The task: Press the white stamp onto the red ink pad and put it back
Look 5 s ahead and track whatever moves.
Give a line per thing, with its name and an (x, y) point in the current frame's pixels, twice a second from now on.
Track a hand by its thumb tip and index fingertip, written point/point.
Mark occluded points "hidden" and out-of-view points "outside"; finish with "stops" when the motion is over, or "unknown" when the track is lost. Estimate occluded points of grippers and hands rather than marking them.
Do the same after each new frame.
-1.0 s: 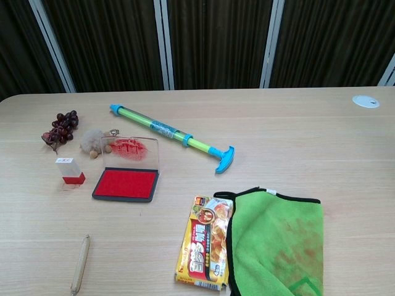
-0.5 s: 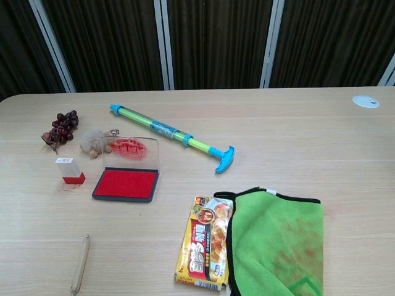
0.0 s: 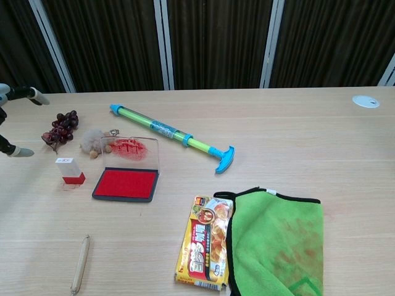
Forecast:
white stamp with red base: (70, 171) (70, 171) (70, 171) (70, 171) (70, 172) (71, 170) (81, 161) (103, 164) (115, 171) (117, 173) (114, 169)
robot hand: (33, 153)/(49, 103) (48, 166)/(56, 139) (61, 163)/(67, 145) (68, 165)/(70, 153) (71, 165)/(72, 157) (74, 164)/(73, 157) (83, 155)/(82, 147) (105, 157)/(104, 149) (117, 164)/(115, 156) (120, 169)/(118, 160) (118, 163)/(115, 155)

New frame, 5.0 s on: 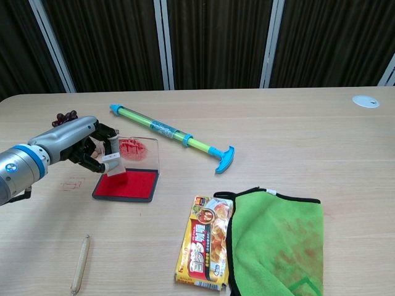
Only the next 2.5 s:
white stamp with red base: (114, 169) (78, 162) (72, 174) (71, 177) stops
robot hand: (118, 163)/(115, 155) (81, 156)/(79, 147) (74, 168)/(72, 160) (73, 176)/(77, 162) (53, 165)/(63, 133) (0, 126)/(10, 75)

